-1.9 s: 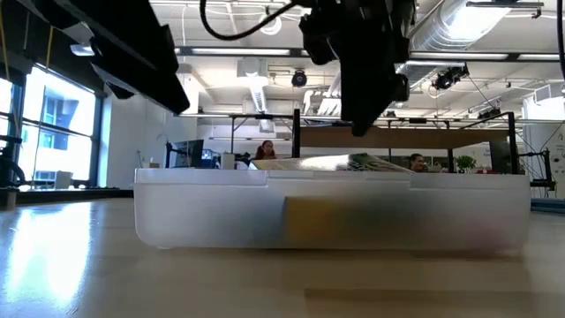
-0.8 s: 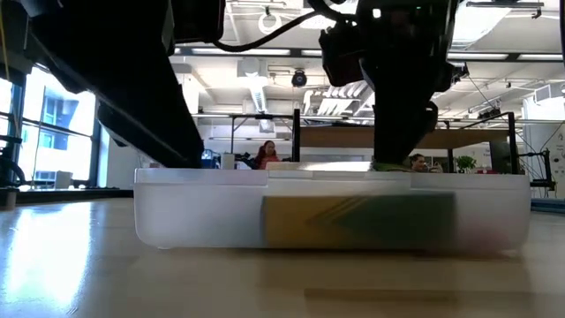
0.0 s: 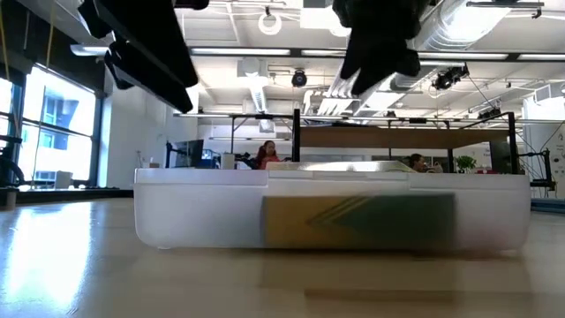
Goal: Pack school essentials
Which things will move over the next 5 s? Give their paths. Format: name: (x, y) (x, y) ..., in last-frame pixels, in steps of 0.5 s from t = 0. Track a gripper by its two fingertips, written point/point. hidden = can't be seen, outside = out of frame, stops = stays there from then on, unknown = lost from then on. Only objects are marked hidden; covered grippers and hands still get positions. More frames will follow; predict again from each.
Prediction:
clear pencil case with pink lid: (331, 208) (331, 208) (331, 208) (331, 208) (331, 208) (330, 208) (347, 210) (314, 207) (283, 198) (284, 189) (274, 181)
yellow and green crayon box: (356, 207) (356, 207) (356, 207) (356, 207) (356, 207) (355, 207) (374, 208) (337, 207) (304, 205) (309, 203) (300, 202)
robot's left gripper: (194, 114)/(198, 91) (176, 107)/(183, 100) (180, 143)/(185, 134) (183, 144)/(185, 137) (183, 144)/(186, 136) (185, 143)/(187, 136) (187, 144)/(188, 135) (186, 142)/(185, 128) (191, 142)/(192, 128) (210, 138)/(211, 126) (220, 163)/(221, 152)
robot's right gripper: (343, 85)/(353, 99) (346, 61)/(358, 74) (362, 104)/(379, 112) (367, 153)/(388, 157) (366, 183)/(389, 185) (370, 194)/(380, 194) (375, 193)/(375, 193) (371, 184)/(371, 184) (357, 161)/(357, 161) (351, 149)/(352, 149) (341, 137)/(341, 137)

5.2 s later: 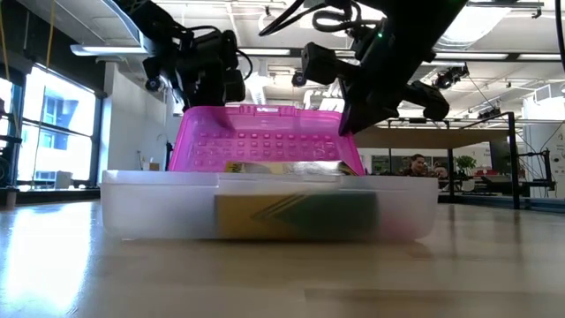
clear pencil case with pink lid: (268, 178) (271, 176) (270, 175) (271, 173) (275, 171) (275, 171) (274, 169) (272, 165) (268, 157) (262, 152) (256, 158)
yellow and green crayon box: (295, 201) (309, 202) (309, 203) (310, 203) (315, 203) (315, 203) (316, 203) (313, 203) (305, 202) (296, 201) (288, 201)
robot's left gripper: (232, 155)/(232, 140) (235, 148)/(232, 131) (235, 148)/(232, 130) (235, 148)/(232, 130) (235, 148)/(232, 130) (235, 148)/(232, 130) (234, 148)/(232, 129) (234, 147)/(230, 128) (233, 146)/(228, 125) (234, 135)/(226, 112) (230, 123)/(220, 97)
robot's right gripper: (340, 133)/(340, 134) (336, 133)/(336, 133) (331, 132)/(334, 133) (325, 125)/(339, 131) (330, 90)/(344, 99) (320, 29)/(336, 54) (312, 40)/(326, 65) (353, 69)/(371, 106) (335, 211)/(358, 227) (282, 193)/(304, 209) (253, 164)/(277, 186)

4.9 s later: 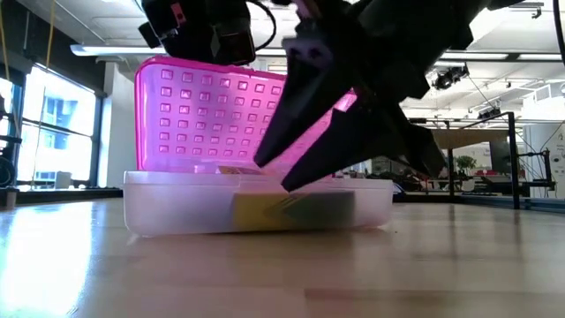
clear pencil case with pink lid: (255, 153) (257, 180) (258, 185) (258, 185) (256, 185) stops
yellow and green crayon box: (288, 201) (288, 201) (288, 201) (288, 201) (287, 201) (280, 201) (269, 201) stops
robot's left gripper: (232, 123)/(222, 97) (187, 137)/(173, 112) (137, 131)/(115, 107) (120, 140)/(112, 119) (112, 167)/(104, 153) (129, 200)/(122, 197) (152, 198)/(149, 197) (142, 176)/(137, 171) (142, 102)/(134, 82) (148, 69)/(143, 45) (151, 67)/(147, 43)
robot's right gripper: (259, 173)/(281, 192) (259, 106)/(285, 134) (320, 98)/(337, 104) (344, 133)/(359, 134) (348, 161)/(362, 160) (359, 171)/(374, 170) (378, 170)/(397, 169) (384, 150)/(402, 151) (244, 63)/(262, 79) (249, 108)/(249, 108) (262, 151)/(262, 151)

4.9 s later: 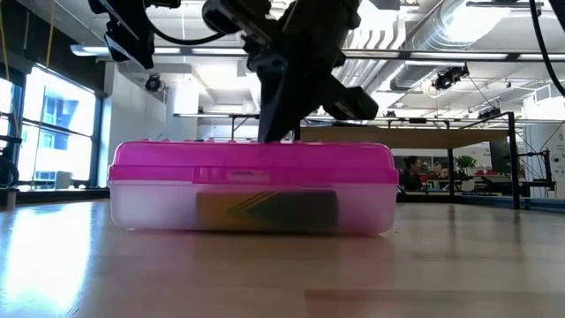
clear pencil case with pink lid: (253, 187) (257, 189) (273, 188) (279, 188) stops
yellow and green crayon box: (267, 201) (271, 200) (287, 200) (294, 200) stops
robot's left gripper: (151, 67)/(146, 43) (151, 68)/(147, 43) (150, 66)/(145, 41) (150, 37)/(143, 7) outside (138, 18)/outside (131, 55)/(120, 37) (128, 63)/(128, 62) (130, 76)/(129, 76) stops
robot's right gripper: (261, 144)/(261, 144) (276, 184)/(276, 184) (280, 146)/(280, 146) (271, 78)/(271, 78) (241, 4)/(241, 5) outside outside outside (393, 4)/(393, 4) (419, 40)/(419, 40) (434, 64)/(434, 64)

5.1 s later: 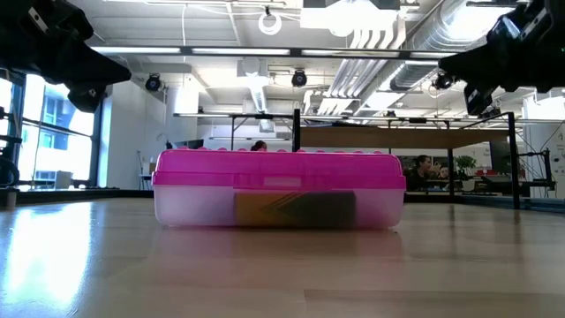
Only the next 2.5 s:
robot's right gripper: (438, 64)/(438, 64) (434, 85)/(434, 85) stops

